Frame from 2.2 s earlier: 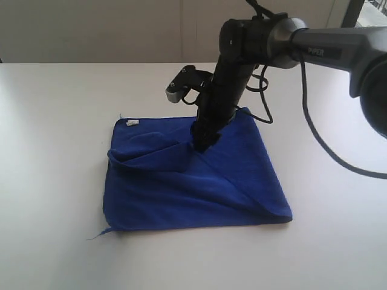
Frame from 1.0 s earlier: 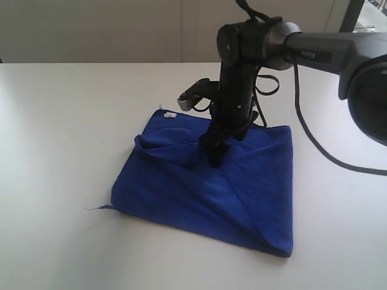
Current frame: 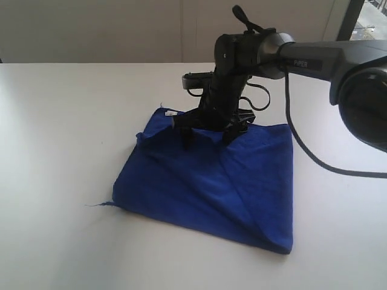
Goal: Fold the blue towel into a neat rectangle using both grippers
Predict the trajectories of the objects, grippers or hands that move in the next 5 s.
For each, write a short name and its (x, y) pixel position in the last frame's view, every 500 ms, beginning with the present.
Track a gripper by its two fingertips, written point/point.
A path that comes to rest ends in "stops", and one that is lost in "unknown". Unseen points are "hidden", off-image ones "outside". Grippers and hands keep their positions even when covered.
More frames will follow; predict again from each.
blue towel: (211, 181) (216, 187) (216, 187) (216, 186) (217, 179) (220, 172) (222, 172) (222, 172) (225, 170) stops
robot's right gripper: (187, 153)/(225, 149) (193, 142)/(229, 128) (187, 147)/(202, 120) (189, 167)/(203, 141) (190, 156)/(213, 134) (197, 142)/(233, 133) (199, 127)/(229, 106) (197, 161)/(234, 152) (198, 146)/(238, 143) (210, 146)/(244, 127) (212, 179)/(245, 160)

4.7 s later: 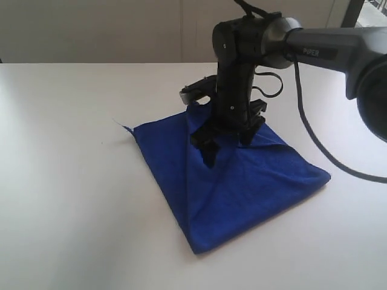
robot's left gripper: outside outside outside outside outside outside outside outside (98, 134)/(100, 134) (163, 105)/(165, 105) (215, 114)/(216, 113)
robot's right gripper: (210, 163)/(243, 142) (211, 179)/(247, 163) (204, 171)/(246, 166) (203, 150)/(243, 141) (250, 117)/(253, 116) (283, 119)/(284, 119) (285, 117)/(285, 117) (285, 118)/(285, 118) (284, 117)/(284, 117) (286, 110)/(286, 110) (296, 108)/(296, 108)

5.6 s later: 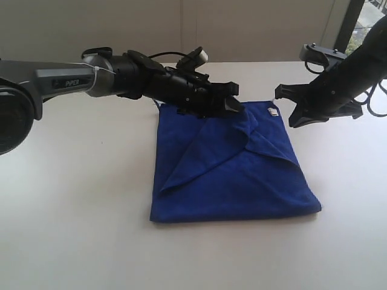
robot's left gripper: (228, 112)/(243, 106) (226, 124)/(244, 117) (234, 132)/(252, 126) (237, 129)/(239, 128) (201, 113)/(203, 113) (172, 141)/(174, 141) stops
robot's right gripper: (290, 122)/(291, 122) (289, 124)/(289, 124) (289, 123)/(290, 123) (289, 123)/(289, 123) (275, 125)/(275, 125) (251, 107)/(266, 112) (240, 119)/(250, 124) (206, 118)/(215, 119) (197, 103)/(215, 102) (195, 117)/(212, 116) (202, 117)/(205, 117)

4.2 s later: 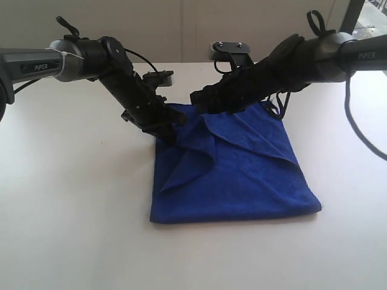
blue towel: (227, 164) (227, 163) (227, 163) (226, 159) (226, 145) (225, 139) (237, 156) (246, 175) (242, 181) (234, 183) (230, 169)
robot's left gripper: (172, 140)/(174, 141) (173, 142)/(174, 142) (172, 142)/(173, 143) (165, 105)/(167, 106) (158, 65)/(159, 66) (135, 60)/(136, 61) (144, 122)/(145, 125) (142, 146)/(143, 149) (158, 117)/(160, 119) (161, 112)/(163, 114) (165, 83)/(167, 85)
robot's right gripper: (196, 109)/(213, 108) (196, 117)/(210, 116) (204, 116)/(205, 116) (235, 77)/(236, 77) (265, 52)/(265, 52) (300, 49)/(301, 48) (352, 73)/(352, 72) (379, 100)/(379, 99) (310, 92)/(310, 92) (282, 98)/(282, 98) (296, 77)/(296, 76)

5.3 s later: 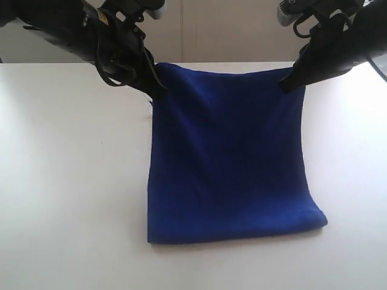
blue towel: (229, 157) (229, 155) (229, 165) (228, 167) (230, 161) (229, 165) (229, 168) stops
robot's left gripper: (155, 73)/(157, 74) (156, 77)/(158, 78) (164, 92)/(166, 93) (161, 96)/(163, 98) (162, 84)/(163, 86) (157, 88)/(159, 89) (153, 88)/(166, 97) (138, 72)/(159, 88) (121, 79)/(142, 94) (120, 117)/(141, 129) (118, 127)/(139, 138)
robot's right gripper: (298, 69)/(298, 69) (294, 64)/(295, 63) (280, 81)/(280, 81) (271, 89)/(272, 89) (289, 72)/(290, 71) (281, 82)/(281, 81) (270, 87)/(282, 80) (273, 75)/(293, 64) (275, 86)/(296, 77) (276, 103)/(295, 98) (270, 121)/(287, 118)

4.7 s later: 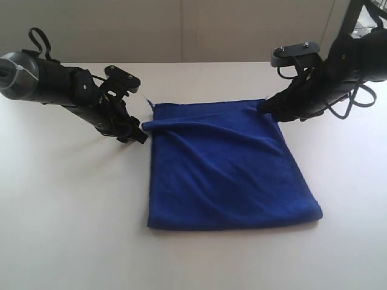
blue towel: (227, 170) (227, 170) (227, 170) (227, 170) (227, 170) (227, 170) (227, 170) (225, 170) (217, 170) (214, 170) (214, 170)
robot's left gripper: (119, 124)/(140, 135) (116, 123)/(137, 134) (116, 115)/(138, 126) (115, 117)/(137, 128) (107, 117)/(129, 130) (112, 138)/(133, 148) (148, 153)/(150, 154) (161, 171)/(163, 172) (148, 169)/(149, 170) (153, 102)/(155, 102) (132, 109)/(137, 108)
robot's right gripper: (273, 117)/(291, 113) (256, 120)/(273, 117) (204, 115)/(208, 114) (194, 130)/(194, 130) (194, 124)/(194, 124) (242, 89)/(242, 89) (266, 135)/(266, 135) (267, 141)/(267, 141) (267, 140)/(267, 140) (262, 95)/(262, 95) (251, 108)/(261, 108)

